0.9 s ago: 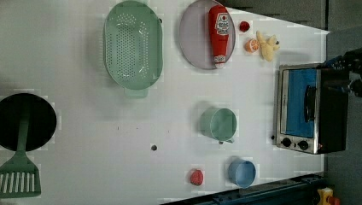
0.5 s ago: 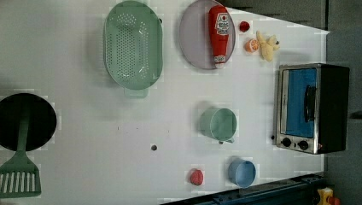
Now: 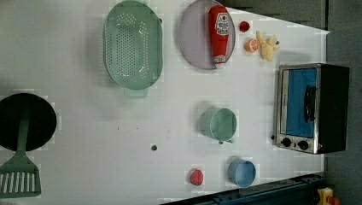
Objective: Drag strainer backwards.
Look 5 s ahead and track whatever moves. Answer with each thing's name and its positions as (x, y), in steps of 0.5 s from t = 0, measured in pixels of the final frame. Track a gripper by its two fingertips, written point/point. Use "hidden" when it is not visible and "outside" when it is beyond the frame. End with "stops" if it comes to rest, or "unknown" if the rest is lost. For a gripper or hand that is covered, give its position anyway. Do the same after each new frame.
green oval strainer: (133, 45) (133, 45) (133, 45) (133, 45) (134, 51) (130, 56) (131, 67) (135, 79) (138, 93) (138, 111) (138, 126)
black robot gripper: outside outside outside (144, 42)/(150, 75) (134, 56)/(139, 82) (127, 64)/(133, 90) (130, 75)/(136, 104) (131, 89)/(137, 118) (130, 103)/(135, 132) (126, 121)/(133, 150) (124, 136)/(130, 166)

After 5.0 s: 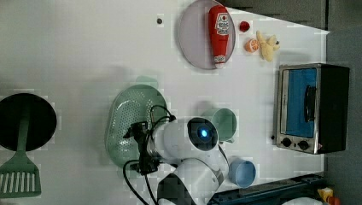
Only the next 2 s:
green oval strainer: (137, 127) (134, 141) (133, 146) stops
black robot gripper: (123, 136)/(130, 167) (124, 149)/(130, 180) (123, 147)/(129, 178) (152, 117)/(157, 150) (187, 87)/(191, 122)

